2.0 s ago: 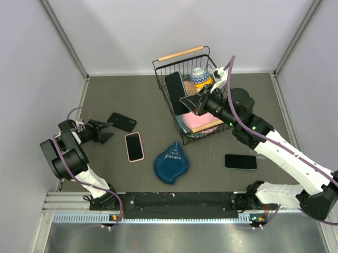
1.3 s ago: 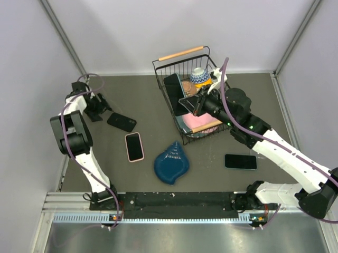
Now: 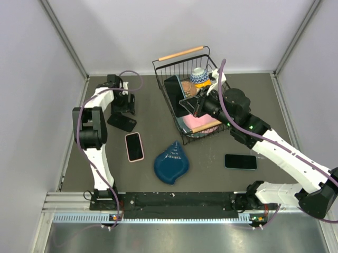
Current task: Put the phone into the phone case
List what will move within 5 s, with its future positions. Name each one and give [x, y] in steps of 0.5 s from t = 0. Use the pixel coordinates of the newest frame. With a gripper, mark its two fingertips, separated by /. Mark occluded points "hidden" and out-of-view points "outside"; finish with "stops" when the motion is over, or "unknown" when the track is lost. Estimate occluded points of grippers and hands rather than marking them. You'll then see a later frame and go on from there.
dark phone with teal edge: [176, 96] [180, 95] [180, 97] [180, 99] [183, 98] [183, 98] [178, 99] [169, 103] [154, 114] [143, 122] [136, 127]
black phone case: [122, 122] [121, 122] [120, 122] [120, 122] [120, 122] [120, 122] [122, 121] [125, 118] [128, 116] [129, 118] [124, 125]
robot's left gripper: [121, 115]/[134, 115] [102, 122]/[111, 120] [92, 122]/[105, 116] [97, 122]/[110, 111] [112, 123]/[119, 109] [113, 128]/[119, 115] [113, 128]/[118, 117] [117, 121]/[122, 110] [126, 115]/[129, 106] [126, 117]/[129, 109] [113, 126]/[120, 115]
robot's right gripper: [182, 101]/[182, 101] [185, 100]/[185, 100] [185, 102]/[185, 102] [185, 103]/[185, 103] [188, 102]/[188, 102] [188, 102]/[188, 102] [187, 103]/[187, 103] [178, 107]/[178, 107] [153, 118]/[153, 118] [146, 124]/[146, 124] [134, 129]/[134, 129]

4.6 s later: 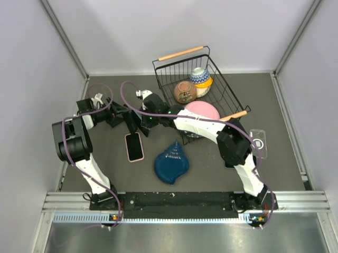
dark phone with teal edge: [140, 123] [135, 128] [135, 126] [140, 119] [141, 118] [144, 115] [146, 114] [148, 114] [150, 114] [150, 115] [147, 118]
black phone case: [129, 119] [121, 127] [116, 132] [116, 132] [118, 130] [119, 126] [110, 136] [110, 136] [110, 137] [112, 138] [113, 143]
robot's left gripper: [125, 119]/[129, 109] [106, 130]/[113, 118] [92, 121]/[104, 114] [97, 127]/[109, 123] [105, 125]/[113, 124] [102, 129]/[102, 129] [96, 150]/[101, 140] [92, 130]/[102, 123] [103, 132]/[113, 129] [107, 132]/[107, 132] [106, 144]/[106, 144]
robot's right gripper: [143, 124]/[143, 124] [132, 131]/[132, 131] [139, 130]/[139, 130] [142, 118]/[142, 118] [147, 120]/[147, 120] [148, 116]/[148, 116] [151, 116]/[151, 116] [153, 117]/[153, 117] [155, 116]/[155, 116] [156, 117]/[156, 117] [151, 120]/[151, 120]

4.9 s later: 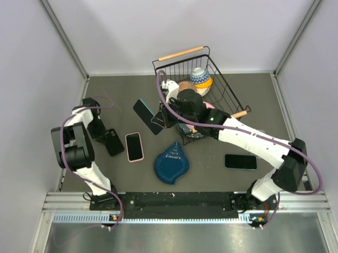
dark phone with teal edge: [148, 117] [134, 126] [122, 134] [118, 140] [116, 142] [115, 144] stops
robot's left gripper: [104, 143]/[104, 143] [99, 149]/[103, 142] [100, 150]/[100, 150] [103, 149]/[103, 149] [106, 148]/[106, 148] [105, 147]/[105, 147] [105, 148]/[105, 148] [100, 149]/[100, 148] [99, 145]/[101, 140] [104, 148]/[106, 142] [105, 146]/[106, 144]
robot's right gripper: [153, 119]/[153, 119] [139, 128]/[139, 128] [126, 136]/[126, 136] [121, 140]/[121, 140] [118, 143]/[118, 143] [116, 145]/[116, 145] [115, 147]/[115, 147] [117, 147]/[119, 146] [113, 145]/[121, 142] [112, 145]/[121, 141] [112, 148]/[120, 144]

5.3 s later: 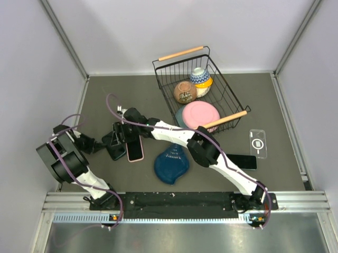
dark phone with teal edge: [114, 146] [113, 146] [112, 146] [112, 145] [112, 145] [111, 145] [111, 145] [111, 145] [112, 140] [115, 132] [119, 122]
black phone case: [114, 146] [113, 146] [112, 146] [112, 145] [112, 145] [111, 145] [111, 145] [111, 145] [112, 141] [115, 133] [119, 122]
robot's left gripper: [105, 145]/[105, 145] [104, 146]/[104, 146] [104, 146]/[104, 146] [103, 146]/[103, 146] [103, 146]/[103, 146] [103, 147]/[103, 147] [103, 148]/[104, 146] [103, 147]/[104, 146] [103, 147]/[104, 146] [103, 148]/[104, 144] [102, 138]/[105, 125]
robot's right gripper: [111, 146]/[120, 144] [111, 146]/[120, 144] [110, 147]/[118, 144] [110, 149]/[116, 147] [110, 150]/[116, 149] [114, 148]/[115, 148] [114, 149]/[117, 148] [112, 146]/[116, 146] [116, 145]/[116, 145] [117, 145]/[117, 145] [124, 120]/[124, 120]

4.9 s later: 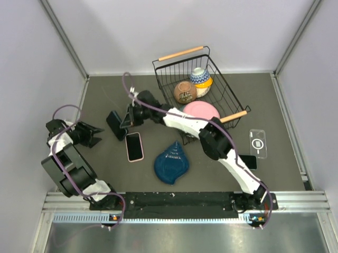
dark phone with teal edge: [117, 125] [130, 98] [143, 112] [151, 117] [158, 124] [161, 130] [162, 132] [162, 132] [163, 130] [164, 125] [164, 121]
black phone case: [117, 125] [130, 98] [143, 112] [151, 117] [158, 124] [161, 130] [162, 132] [162, 132] [163, 130] [164, 125] [164, 121]
robot's left gripper: [101, 138]/[104, 129] [121, 116]/[119, 107] [143, 111]/[140, 103] [146, 109]/[146, 108] [159, 118]/[159, 117] [161, 122]/[161, 121] [161, 123]/[161, 122] [161, 123]/[161, 123] [162, 121]/[162, 121] [162, 117]/[162, 117] [161, 111]/[161, 111]
robot's right gripper: [122, 126]/[122, 126] [136, 100]/[136, 100] [149, 114]/[149, 114] [154, 118]/[157, 119] [164, 113]/[170, 114] [168, 114]/[174, 113] [169, 114]/[176, 113] [171, 115]/[172, 115] [173, 113]/[173, 113] [168, 119]/[172, 118] [170, 130]/[172, 129]

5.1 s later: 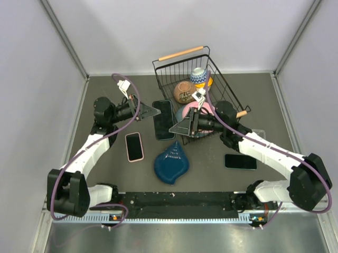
dark phone with teal edge: [164, 120] [162, 120] [159, 124] [149, 126] [152, 129] [152, 132] stops
black phone case: [164, 120] [162, 120] [159, 124] [149, 126] [152, 129] [152, 132] stops
robot's left gripper: [160, 111]/[161, 111] [159, 111]/[159, 111] [156, 115]/[156, 115] [144, 120]/[145, 119] [148, 124]/[149, 123] [143, 128]/[150, 122] [143, 127]/[151, 122] [136, 121]/[148, 114] [127, 131]/[136, 120] [126, 127]/[135, 117] [126, 127]/[135, 117]
robot's right gripper: [170, 130]/[172, 129] [170, 133]/[170, 133] [169, 134]/[174, 133] [184, 127]/[192, 122] [189, 126]/[200, 122] [202, 122]/[217, 122] [226, 121]/[243, 129] [254, 136]/[267, 149] [259, 141]/[270, 154] [262, 133]/[272, 149] [247, 152]/[253, 169]

